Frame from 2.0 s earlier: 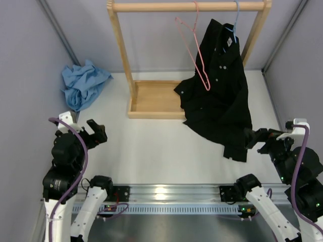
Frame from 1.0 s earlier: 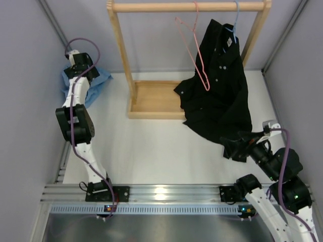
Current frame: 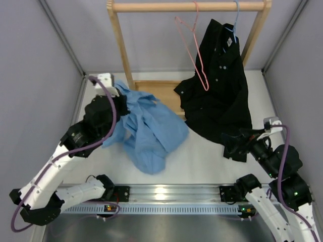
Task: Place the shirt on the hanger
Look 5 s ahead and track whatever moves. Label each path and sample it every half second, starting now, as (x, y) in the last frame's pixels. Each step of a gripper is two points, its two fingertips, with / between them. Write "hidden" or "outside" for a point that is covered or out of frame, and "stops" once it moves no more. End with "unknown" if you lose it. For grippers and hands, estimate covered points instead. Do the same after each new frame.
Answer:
light blue shirt: (146, 129) (165, 157) (170, 162) (171, 161) (172, 159) (176, 154) (179, 159) (180, 161) (180, 161) (179, 148) (169, 143)
robot's left gripper: (126, 96)/(126, 96) (172, 126)/(172, 126) (167, 142)/(170, 145) (148, 143)/(163, 150) (141, 132)/(158, 138) (141, 116)/(159, 121) (157, 116)/(175, 121) (173, 127)/(185, 134) (179, 126)/(180, 127) (164, 95)/(164, 95) (159, 108)/(159, 108)
robot's right gripper: (222, 133)/(239, 129) (209, 135)/(223, 130) (196, 140)/(207, 136) (184, 145)/(196, 144) (178, 142)/(178, 142) (185, 111)/(185, 111) (199, 151)/(199, 151) (203, 152)/(203, 152) (203, 151)/(203, 151) (203, 131)/(203, 131) (202, 130)/(202, 130)

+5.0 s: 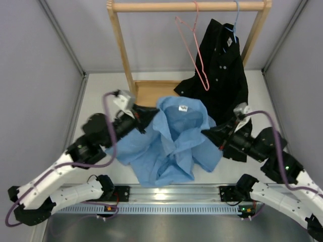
light blue shirt: (168, 143) (167, 155) (167, 155) (168, 155) (175, 153) stops
robot's left gripper: (159, 108)/(159, 108) (160, 138)/(160, 138) (161, 136)/(161, 136) (159, 130)/(159, 130) (163, 125)/(170, 129) (165, 132)/(173, 138) (170, 136)/(170, 136) (168, 128)/(168, 128) (168, 130)/(168, 130) (165, 134)/(165, 134) (165, 135)/(165, 135)
robot's right gripper: (201, 130)/(201, 130) (200, 152)/(205, 148) (192, 148)/(199, 144) (191, 142)/(191, 142) (199, 120)/(199, 120) (200, 121)/(200, 121) (200, 121)/(200, 121) (202, 115)/(213, 109) (202, 68)/(217, 63) (197, 67)/(200, 66) (199, 66)/(199, 66)

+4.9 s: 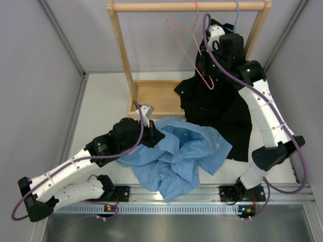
light blue shirt: (175, 154) (175, 154) (175, 153) (174, 153) (173, 152) (171, 150) (168, 152) (161, 152) (151, 149) (147, 150) (147, 147)
pink wire hanger: (193, 47) (198, 45) (203, 42) (206, 70) (206, 111) (206, 127) (197, 133) (183, 136) (168, 128) (161, 129) (165, 120)
robot's left gripper: (165, 135)/(165, 135) (164, 137)/(164, 137) (161, 133)/(161, 133) (163, 126)/(163, 126) (161, 116)/(161, 116) (164, 109)/(164, 109) (173, 116)/(173, 116) (160, 119)/(160, 119) (142, 107)/(142, 107) (154, 112)/(154, 112) (155, 104)/(155, 104)
robot's right gripper: (199, 67)/(199, 67) (200, 60)/(200, 60) (204, 58)/(204, 58) (210, 115)/(210, 115) (215, 140)/(215, 140) (216, 145)/(216, 145) (208, 147)/(208, 147) (193, 150)/(193, 150) (182, 139)/(182, 139) (173, 139)/(173, 139) (175, 129)/(175, 129)

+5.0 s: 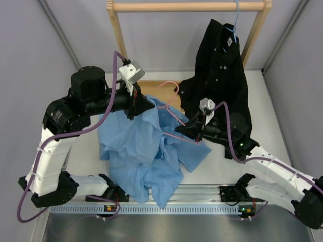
light blue shirt: (147, 147) (147, 147) (149, 140) (148, 145) (146, 149) (146, 151) (146, 152) (146, 153) (147, 153) stops
pink wire hanger: (166, 119) (169, 114) (170, 112) (173, 123) (176, 133) (177, 137) (177, 137) (173, 134) (166, 126) (160, 115) (161, 113)
robot's left gripper: (155, 104)/(155, 104) (162, 105)/(163, 106) (143, 88)/(158, 106) (159, 93)/(164, 117) (167, 110)/(168, 123) (171, 121)/(171, 130) (172, 129)/(172, 132) (172, 133)/(172, 133) (161, 123)/(161, 124) (154, 114)/(155, 114) (157, 112)/(157, 113)
robot's right gripper: (175, 129)/(175, 129) (179, 126)/(179, 126) (179, 126)/(179, 126) (184, 136)/(184, 136) (186, 145)/(186, 145) (185, 148)/(185, 148) (185, 146)/(185, 146) (185, 145)/(185, 145) (195, 144)/(202, 127) (182, 142)/(186, 136) (174, 140)/(177, 135)

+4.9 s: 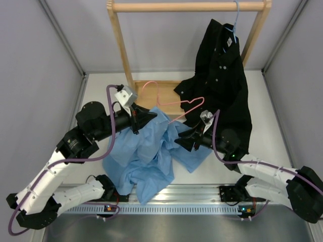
light blue shirt: (149, 152) (148, 152) (153, 151) (158, 149) (161, 147) (161, 146) (161, 146) (163, 139) (166, 144) (168, 144) (175, 152)
pink wire hanger: (161, 113) (160, 112) (157, 117) (154, 124) (157, 122) (157, 118) (158, 118) (160, 108) (168, 114) (173, 110) (184, 125)
robot's left gripper: (156, 113)/(157, 113) (155, 111)/(155, 111) (146, 114)/(146, 114) (143, 127)/(143, 127) (147, 124)/(147, 124) (143, 115)/(144, 116) (143, 116)/(144, 116) (148, 105)/(148, 105) (162, 109)/(163, 110) (167, 105)/(168, 105) (177, 117)/(177, 118)
robot's right gripper: (175, 140)/(178, 135) (173, 142)/(173, 141) (180, 128)/(180, 128) (191, 108)/(191, 108) (198, 100)/(198, 100) (198, 104)/(198, 104) (190, 108)/(190, 108) (169, 118)/(169, 118) (172, 116)/(172, 116) (184, 139)/(188, 133) (197, 125)/(203, 112)

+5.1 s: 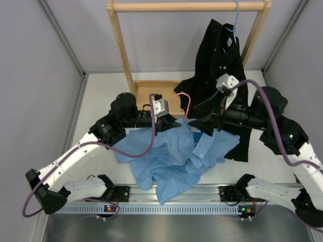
light blue shirt: (177, 155) (179, 159) (180, 158) (180, 152) (186, 145) (187, 138) (188, 138) (188, 147) (190, 157) (189, 157) (187, 155)
pink wire hanger: (188, 131) (192, 137) (195, 138) (199, 131) (206, 120) (203, 113) (204, 112) (205, 122) (207, 140) (205, 136) (204, 130)
robot's left gripper: (181, 123)/(181, 124) (184, 131)/(184, 131) (184, 131)/(184, 133) (141, 102)/(155, 122) (135, 111)/(151, 121) (135, 103)/(135, 103) (126, 101)/(144, 101) (167, 81)/(177, 105) (190, 118)/(185, 138) (192, 121)/(190, 136) (191, 128)/(191, 129)
robot's right gripper: (189, 123)/(194, 110) (182, 126)/(182, 126) (183, 126)/(183, 126) (194, 114)/(194, 114) (204, 102)/(204, 102) (211, 98)/(211, 98) (213, 95)/(213, 95) (207, 110)/(207, 110) (206, 130)/(206, 130) (203, 126)/(203, 126) (203, 119)/(203, 119)

